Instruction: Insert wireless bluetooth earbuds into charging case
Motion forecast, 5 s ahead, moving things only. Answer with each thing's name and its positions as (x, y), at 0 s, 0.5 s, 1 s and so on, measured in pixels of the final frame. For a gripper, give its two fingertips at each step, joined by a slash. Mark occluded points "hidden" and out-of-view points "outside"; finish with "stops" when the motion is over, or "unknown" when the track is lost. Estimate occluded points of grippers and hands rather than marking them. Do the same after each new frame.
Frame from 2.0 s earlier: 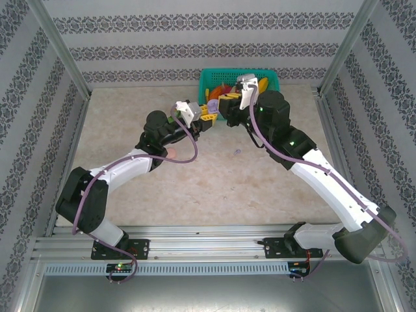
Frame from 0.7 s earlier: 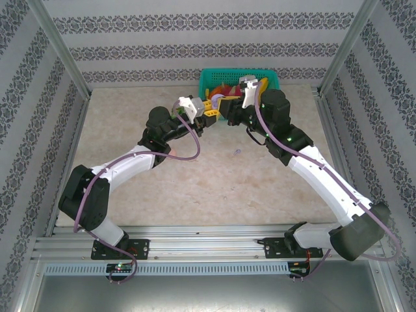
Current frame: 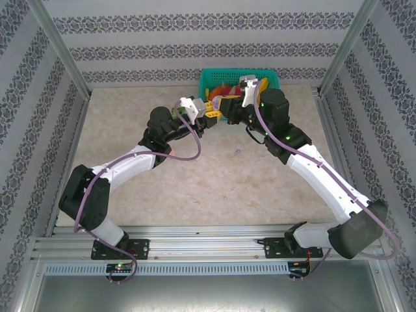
purple charging case: (218, 103) (219, 104) (220, 105) (220, 105) (220, 105) (220, 105) (220, 114) (211, 114) (207, 111) stops
purple earbud: (218, 101) (218, 103) (218, 104) (218, 105) (218, 106) (218, 107) (218, 117) (209, 116) (206, 114) stops
robot's left gripper: (220, 106)/(222, 110) (220, 108)/(222, 111) (220, 108)/(222, 112) (220, 109)/(223, 113) (221, 108)/(223, 112) (220, 108)/(223, 112) (221, 117)/(223, 121) (212, 116)/(214, 120) (207, 113)/(209, 117) stops
robot's right gripper: (219, 98)/(221, 98) (218, 103)/(220, 102) (217, 107)/(219, 106) (215, 109)/(221, 107) (217, 106)/(227, 103) (227, 96)/(237, 95) (239, 101)/(249, 103) (244, 125)/(254, 129) (235, 141)/(246, 146) (234, 142)/(244, 147) (233, 147)/(243, 151)

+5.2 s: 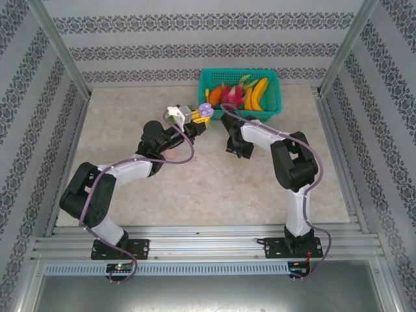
purple charging case: (206, 110) (206, 110) (206, 110) (205, 109) (205, 109) (206, 109) (206, 107) (207, 107) (214, 108) (225, 111) (231, 110)
purple earbud: (205, 112) (205, 112) (204, 112) (204, 112) (204, 112) (204, 111) (205, 110) (205, 109) (212, 111) (223, 113) (228, 112)
robot's left gripper: (206, 113)/(209, 116) (206, 113)/(209, 116) (206, 113)/(209, 116) (206, 112)/(208, 115) (206, 112)/(209, 115) (206, 112)/(209, 115) (206, 111)/(209, 114) (207, 109)/(210, 112) (214, 110)/(216, 113) (227, 115)/(229, 118) (233, 113)/(235, 116)
robot's right gripper: (234, 150)/(244, 154) (235, 153)/(245, 156) (229, 148)/(240, 150) (233, 150)/(242, 150) (234, 150)/(240, 150) (235, 150)/(239, 150) (237, 147)/(240, 147) (241, 128)/(244, 129) (246, 109)/(250, 110) (246, 97)/(249, 98) (238, 101)/(241, 102)

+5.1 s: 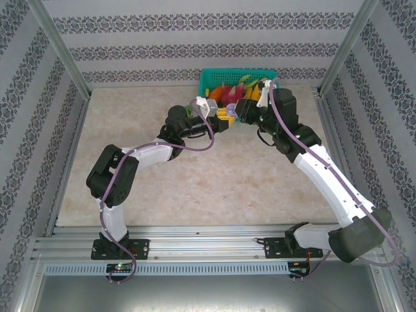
robot's right gripper: (237, 101)/(240, 102) (234, 104)/(237, 104) (233, 106)/(236, 107) (235, 104)/(238, 105) (238, 102)/(241, 103) (237, 104)/(240, 104) (237, 105)/(239, 106) (237, 109)/(240, 109) (236, 110)/(239, 110) (233, 110)/(242, 112) (251, 95)/(262, 100)

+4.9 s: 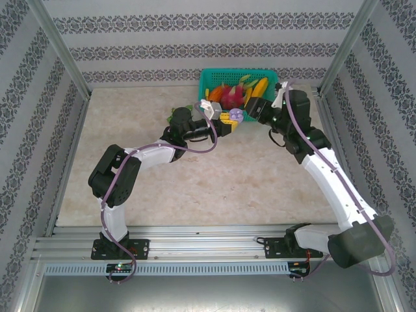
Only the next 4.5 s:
purple charging case: (236, 115) (235, 121) (234, 125) (233, 129) (223, 150) (218, 158) stops
robot's left gripper: (236, 118)/(238, 121) (235, 123)/(236, 127) (234, 126)/(235, 130) (234, 129)/(235, 131) (225, 152)/(228, 152) (219, 159)/(224, 158) (195, 154)/(214, 151) (150, 133)/(174, 137) (124, 146)/(147, 147) (125, 147)/(147, 148)
robot's right gripper: (248, 100)/(259, 104) (237, 101)/(247, 105) (232, 115)/(240, 117) (248, 123)/(257, 127) (253, 139)/(262, 143) (257, 139)/(267, 144) (263, 134)/(283, 144) (287, 139)/(311, 148) (282, 144)/(305, 149) (270, 149)/(292, 150)

